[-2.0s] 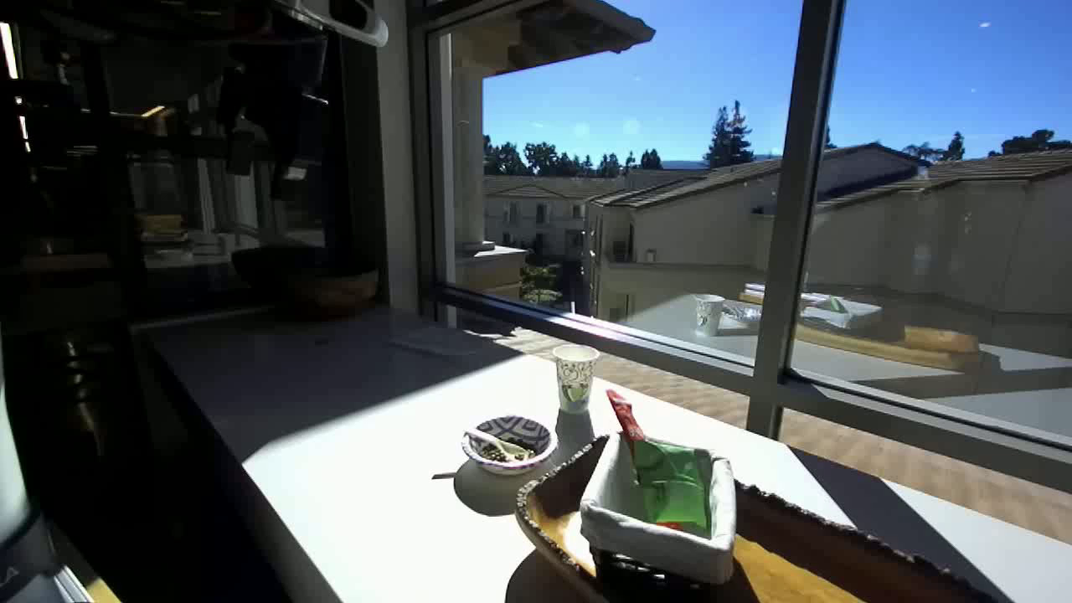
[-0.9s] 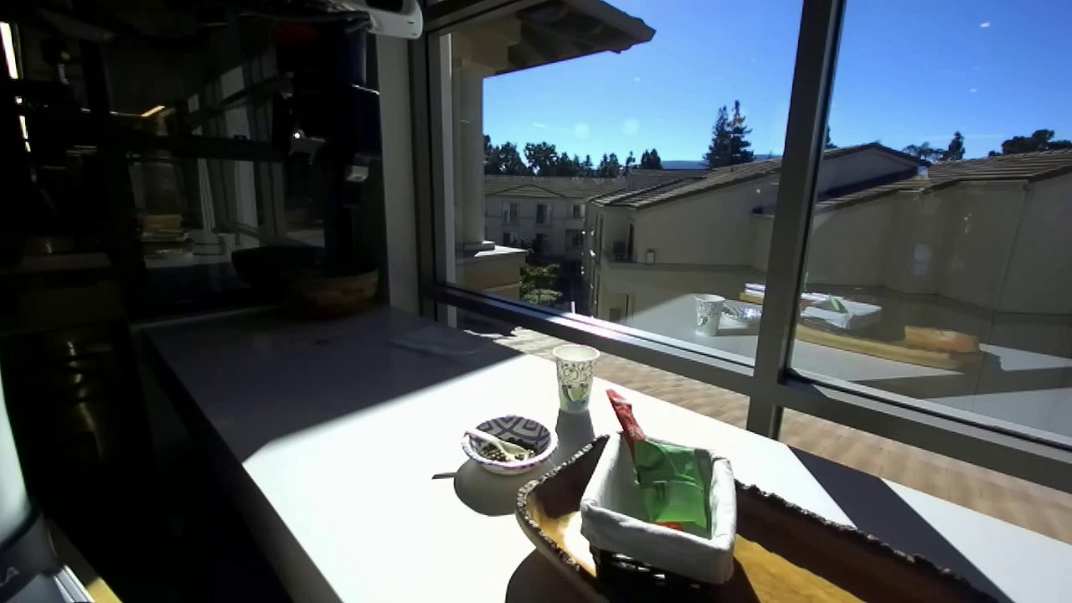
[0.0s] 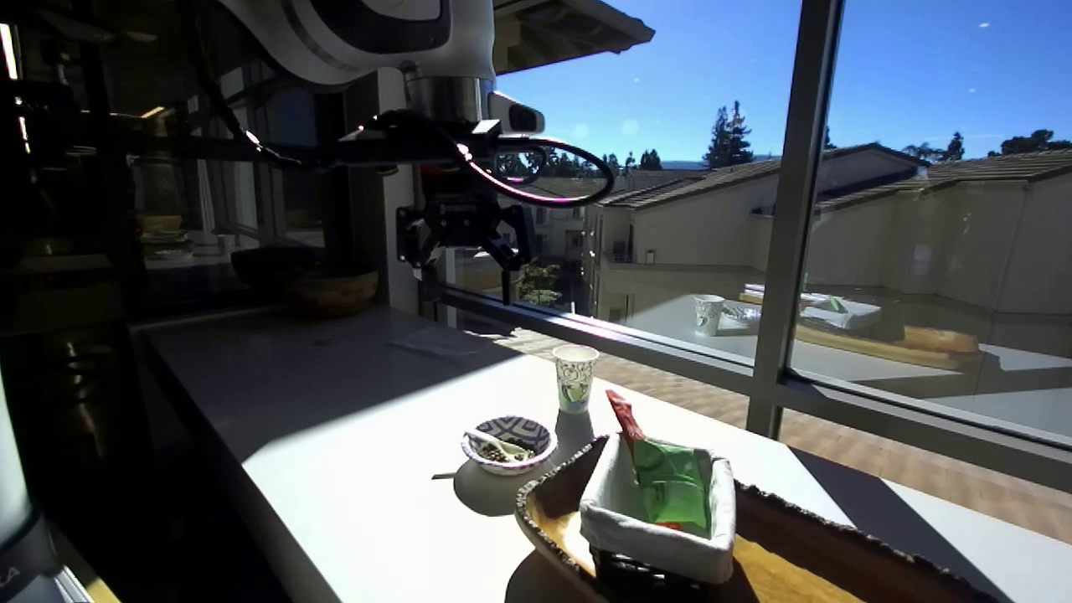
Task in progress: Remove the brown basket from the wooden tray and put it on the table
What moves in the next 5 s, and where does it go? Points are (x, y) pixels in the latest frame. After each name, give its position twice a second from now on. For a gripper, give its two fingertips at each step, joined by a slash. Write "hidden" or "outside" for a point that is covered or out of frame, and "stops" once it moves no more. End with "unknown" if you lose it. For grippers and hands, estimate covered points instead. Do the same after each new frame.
brown wicker basket with white liner: (658, 518) (658, 518) (658, 518) (658, 518) (658, 518) (658, 518) (658, 518) (658, 518) (654, 518) (652, 520) (659, 472)
gripper: (507, 302)/(436, 300) (573, 353)/(499, 353) (581, 363)/(507, 363) (607, 396)/(533, 392) (620, 436)/(546, 427) (640, 449)/(567, 440) (634, 471)/(567, 460) (612, 480)/(582, 473) (613, 490)/(581, 481) (607, 493)/(597, 490) (614, 465)/(604, 464)

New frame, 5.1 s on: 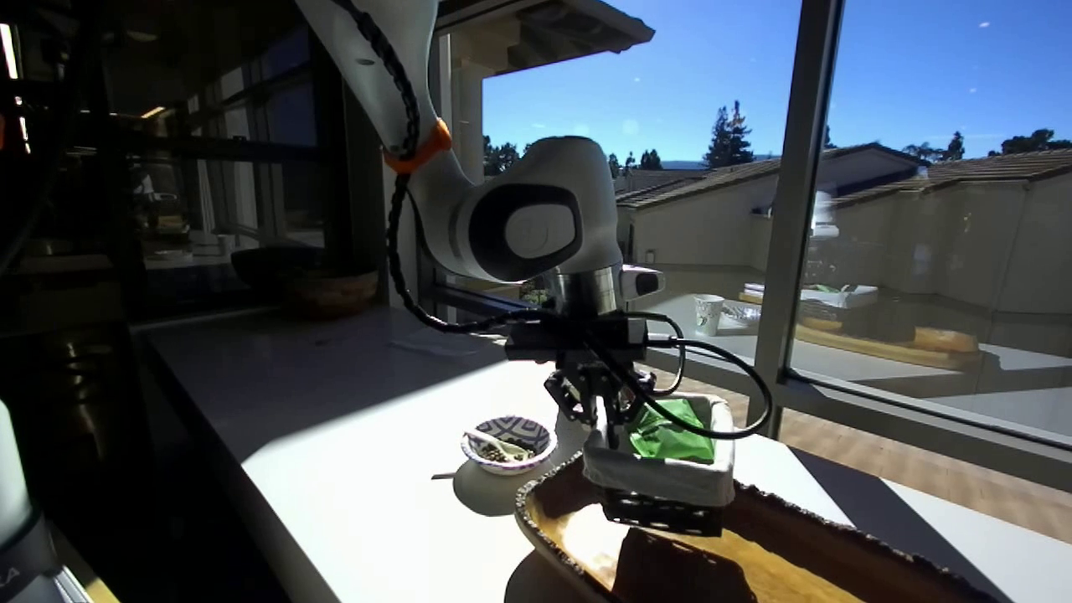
brown wicker basket with white liner: (660, 464) (589, 358) (499, 333) (471, 323) (471, 322) (480, 324) (497, 332) (499, 348) (504, 358) (505, 367) (504, 372)
gripper: (614, 452)/(603, 451) (545, 360)/(535, 362) (460, 340)/(452, 343) (433, 331)/(425, 334) (434, 330)/(426, 334) (451, 329)/(445, 332) (479, 337)/(474, 340) (484, 356)/(479, 359) (491, 365)/(487, 368) (492, 375)/(488, 378) (496, 369)/(484, 377)

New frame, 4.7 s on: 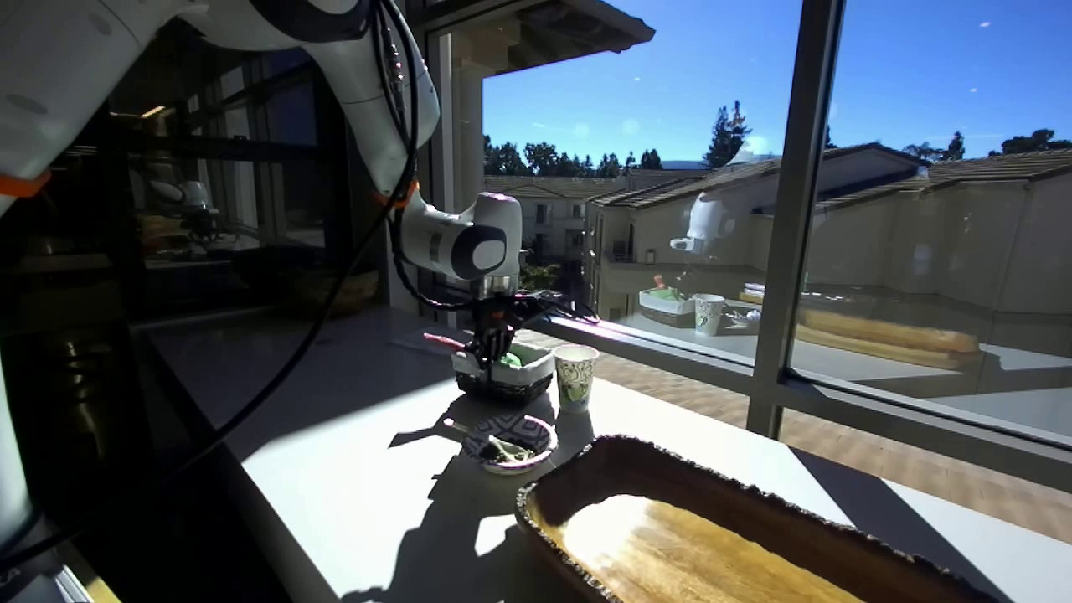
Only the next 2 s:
gripper: (492, 378)/(487, 381) (499, 350)/(480, 361) (492, 309)/(461, 321) (487, 291)/(441, 295) (459, 297)/(397, 297)

